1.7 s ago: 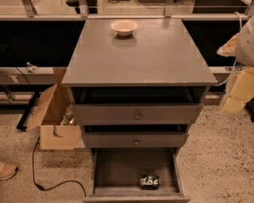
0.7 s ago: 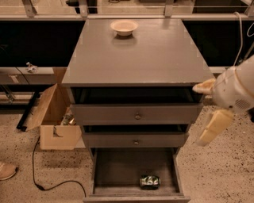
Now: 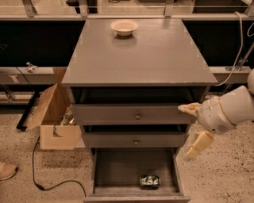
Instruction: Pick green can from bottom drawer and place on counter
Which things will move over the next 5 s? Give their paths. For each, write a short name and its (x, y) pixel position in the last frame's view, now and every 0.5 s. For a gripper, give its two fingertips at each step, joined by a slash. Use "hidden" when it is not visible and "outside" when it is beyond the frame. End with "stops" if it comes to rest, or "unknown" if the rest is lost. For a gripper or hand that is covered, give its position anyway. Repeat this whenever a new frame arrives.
robot gripper with yellow fingers: (179, 108)/(185, 159) (176, 117)/(183, 165) (174, 125)/(181, 170) (172, 134)/(178, 176) (172, 141)/(175, 181) (171, 145)/(173, 183) (169, 148)/(169, 183) (166, 152)/(166, 184) (162, 156)/(162, 187) (159, 160)/(158, 190) (158, 162)/(157, 192)

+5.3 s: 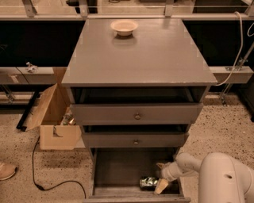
green can: (150, 183) (150, 183) (150, 183) (150, 183) (150, 183) (150, 181) (149, 178) (153, 177) (160, 176) (167, 173) (169, 172)
robot gripper with yellow fingers: (156, 164)/(156, 193) (158, 163)/(155, 192) (157, 162)/(155, 191) (156, 162)/(153, 190) (152, 162)/(151, 191) (151, 165)/(149, 191) (150, 171)/(148, 186) (153, 171)/(151, 185) (159, 169)/(158, 183) (166, 167)/(166, 181) (168, 166)/(168, 180)

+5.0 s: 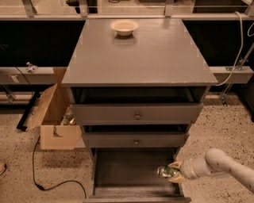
green can: (169, 172) (182, 170) (194, 167) (206, 163) (202, 154) (191, 132) (186, 107) (190, 104) (200, 98) (216, 83) (216, 66)
robot gripper with yellow fingers: (168, 166)/(168, 180) (181, 163)/(181, 179) (193, 159)/(194, 177) (204, 154)/(206, 175) (200, 144)/(203, 165) (188, 123)/(193, 141) (183, 98)/(187, 116) (186, 95)/(190, 113) (196, 88)/(200, 107) (212, 72)/(216, 95) (212, 55)/(216, 77)

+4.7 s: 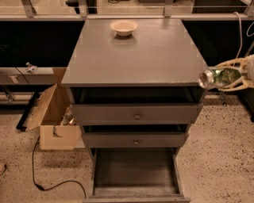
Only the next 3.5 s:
green can: (219, 78) (214, 59) (204, 51) (192, 48) (184, 46) (179, 47) (176, 51) (175, 52)
robot gripper with yellow fingers: (215, 67)/(219, 90) (210, 48)/(214, 70) (200, 41)/(204, 61) (189, 39)/(191, 57) (183, 38)/(183, 55) (179, 39)/(177, 56) (175, 43)/(172, 60) (177, 37)/(173, 69)

